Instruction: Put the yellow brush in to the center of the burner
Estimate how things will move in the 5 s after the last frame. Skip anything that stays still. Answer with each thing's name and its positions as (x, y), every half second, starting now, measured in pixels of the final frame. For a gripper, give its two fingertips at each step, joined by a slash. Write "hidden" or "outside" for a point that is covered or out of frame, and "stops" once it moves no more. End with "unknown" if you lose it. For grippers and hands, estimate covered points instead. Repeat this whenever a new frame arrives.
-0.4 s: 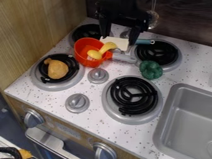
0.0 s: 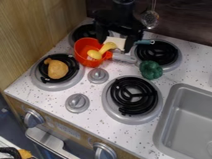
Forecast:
yellow dish brush: (100, 52) (100, 52) (100, 52) (100, 52) (100, 51) (100, 51) (101, 51) (101, 50) (98, 49) (103, 40) (118, 47)
black robot gripper: (100, 44)/(127, 52) (92, 44)/(115, 53) (84, 45)/(103, 54) (81, 48)/(98, 58) (82, 48)/(99, 58) (82, 50)/(99, 59) (82, 53)/(99, 60) (82, 52)/(98, 59) (80, 51)/(96, 59) (84, 44)/(102, 52) (99, 53)/(120, 60)

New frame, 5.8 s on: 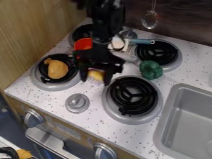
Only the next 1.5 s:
yellow dish brush: (104, 74) (101, 82) (99, 86) (99, 85)
black robot gripper: (83, 82)/(106, 86) (81, 88)/(105, 91) (82, 87)/(107, 90) (89, 75)/(115, 80)

